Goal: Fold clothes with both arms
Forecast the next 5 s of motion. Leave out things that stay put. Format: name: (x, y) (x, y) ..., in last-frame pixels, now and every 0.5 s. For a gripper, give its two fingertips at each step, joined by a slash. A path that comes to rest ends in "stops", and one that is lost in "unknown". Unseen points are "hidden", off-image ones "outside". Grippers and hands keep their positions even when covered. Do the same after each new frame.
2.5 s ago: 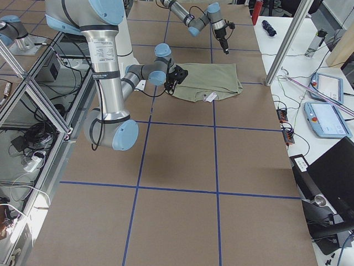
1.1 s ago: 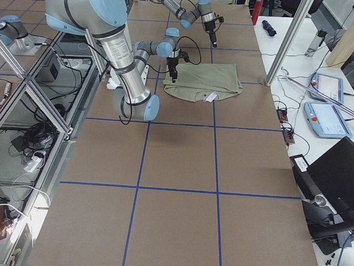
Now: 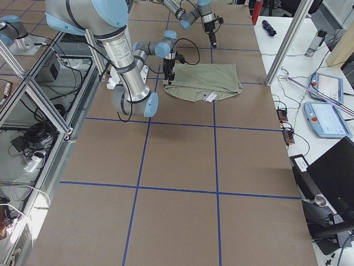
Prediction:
robot's right gripper: (166, 80)/(170, 85) (165, 80)/(169, 84) (164, 81)/(167, 84) (165, 82)/(166, 83) (166, 83)/(166, 83) (166, 87)/(166, 87) (162, 93)/(162, 93) (163, 93)/(164, 95) (169, 85)/(167, 92) (175, 87)/(168, 96) (176, 89)/(168, 96)

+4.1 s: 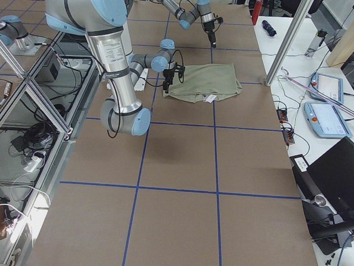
robot's left gripper: (213, 48)/(215, 48) (213, 48)/(215, 48) (213, 48)/(215, 48) (213, 48)/(215, 48) (213, 47)/(215, 48) (213, 47)/(214, 48) (202, 52)/(205, 52) (178, 56)/(181, 57) (165, 64)/(168, 66) (164, 67)/(167, 69) (165, 68)/(166, 69)
robot's right gripper: (171, 85)/(167, 93) (176, 88)/(169, 96) (175, 89)/(168, 96) (173, 91)/(166, 97) (171, 93)/(168, 96) (170, 92)/(169, 93) (169, 90)/(169, 90) stops

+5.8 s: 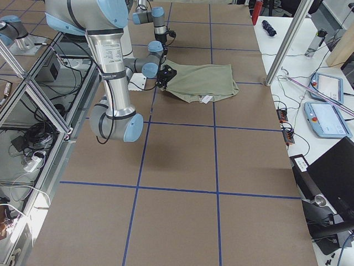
olive green shirt: (200, 81) (193, 81) (197, 82) (203, 82) (208, 82) (209, 83) stops
robot's left gripper: (165, 61)/(165, 61) (163, 58)/(163, 58) (169, 53)/(169, 53) (196, 51)/(197, 51) (214, 55)/(215, 55) (224, 58)/(225, 59) (234, 52)/(236, 54) (228, 44)/(229, 45) (220, 35)/(220, 36) (219, 31)/(219, 32) (219, 31)/(219, 32)
robot's right gripper: (166, 88)/(165, 89) (158, 85)/(157, 85) (166, 82)/(165, 82) (192, 80)/(191, 81) (213, 86)/(213, 86) (224, 92)/(223, 93) (241, 92)/(237, 102) (245, 93)/(241, 104) (224, 83)/(222, 90) (214, 78)/(214, 78) (213, 80)/(213, 80)

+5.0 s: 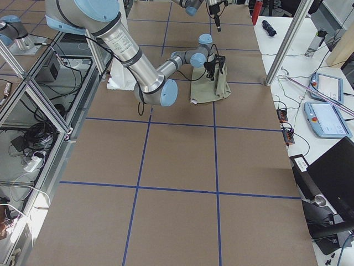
robot's left gripper: (219, 31)/(219, 32) (219, 31)/(219, 32) (219, 30)/(219, 31) (218, 29)/(218, 30) (219, 14)/(218, 17) outside outside outside outside stops
robot's right gripper: (213, 80)/(213, 80) (220, 84)/(220, 84) (241, 84)/(241, 84) (247, 86)/(247, 86) (243, 109)/(243, 112) (231, 134)/(235, 147) (220, 145)/(225, 162) (217, 150)/(220, 167) (214, 155)/(217, 173) (216, 160)/(220, 178) (216, 160)/(220, 178)

